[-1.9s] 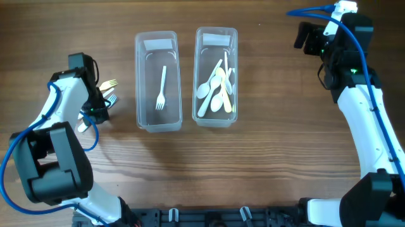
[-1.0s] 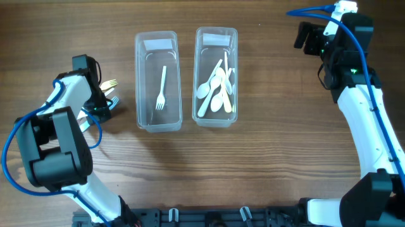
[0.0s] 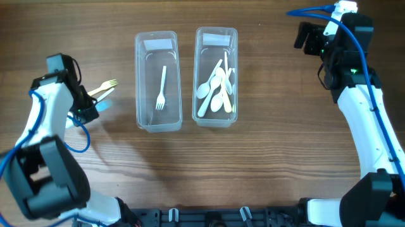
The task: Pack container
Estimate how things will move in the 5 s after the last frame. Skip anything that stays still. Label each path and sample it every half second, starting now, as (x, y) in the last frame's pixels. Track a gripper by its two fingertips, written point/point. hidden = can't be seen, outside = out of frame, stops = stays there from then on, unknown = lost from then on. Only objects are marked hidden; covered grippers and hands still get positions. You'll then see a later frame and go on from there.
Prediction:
light blue plastic fork: (89, 113) (87, 71) (119, 46) (145, 57) (152, 70) (156, 77) stops
white plastic fork: (91, 105) (91, 105) (91, 105) hidden hidden (91, 105) (91, 105) (92, 106) (88, 109) (69, 104) (124, 55)
robot's left gripper: (90, 114)/(89, 113) (79, 58)/(79, 58) (126, 42)/(126, 42) (133, 57)/(154, 52) (99, 92)/(107, 71) (87, 117)/(83, 86) (98, 117)/(89, 95) (99, 116)/(92, 101) (95, 111)/(95, 110) (65, 80)/(65, 80) (125, 55)/(125, 55)

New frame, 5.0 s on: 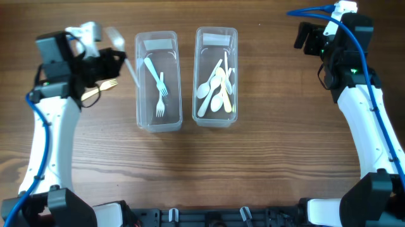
white plastic fork: (124, 55) (161, 74) (159, 69) stops
yellow plastic fork: (97, 91) hidden (97, 91) (97, 91) (97, 91) (97, 91) (98, 92) (99, 95) (101, 97) stops
robot's left gripper: (125, 55)/(125, 55) (131, 56)/(159, 59) (79, 77)/(88, 46) (68, 87)/(69, 56) (72, 97)/(76, 69) (72, 95)/(77, 67) (77, 94)/(86, 68) (95, 104)/(104, 78) (88, 96)/(100, 73) (75, 71)/(96, 64) (101, 84)/(118, 86)

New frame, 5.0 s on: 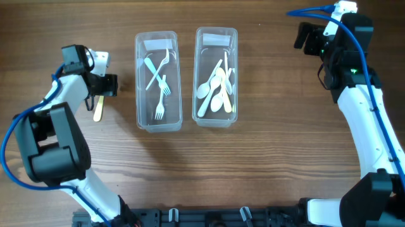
yellow plastic fork: (101, 98) (103, 98) (101, 98) (92, 88) (127, 83) (155, 80) (156, 85) stops
robot's left gripper: (101, 84)/(118, 86) (105, 85)/(113, 86) (102, 84)/(109, 85) (93, 72)/(98, 72) (126, 53)/(132, 53) (141, 60)/(170, 59) (54, 39)/(87, 26) (38, 52)/(70, 36) (40, 56)/(72, 40) stops
robot's right gripper: (301, 25)/(335, 30) (301, 25)/(335, 30) (301, 25)/(335, 30) (301, 25)/(335, 30) (301, 25)/(335, 30) (301, 25)/(335, 30) (301, 25)/(335, 30) (301, 25)/(335, 30) (301, 25)/(335, 30) (323, 20)/(362, 28) (384, 74)/outside

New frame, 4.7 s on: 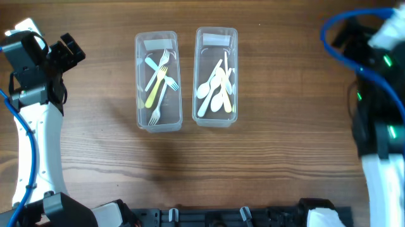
robot's right gripper: (354, 12)/(401, 24) (372, 112)/outside (315, 104)/(351, 110) (297, 112)/(333, 111) (292, 116)/(326, 116) stops

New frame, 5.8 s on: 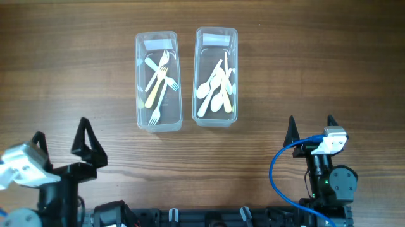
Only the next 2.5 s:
robot's left gripper: (42, 130)/(85, 116) (85, 115)/(118, 109) (95, 121)/(127, 116) stops

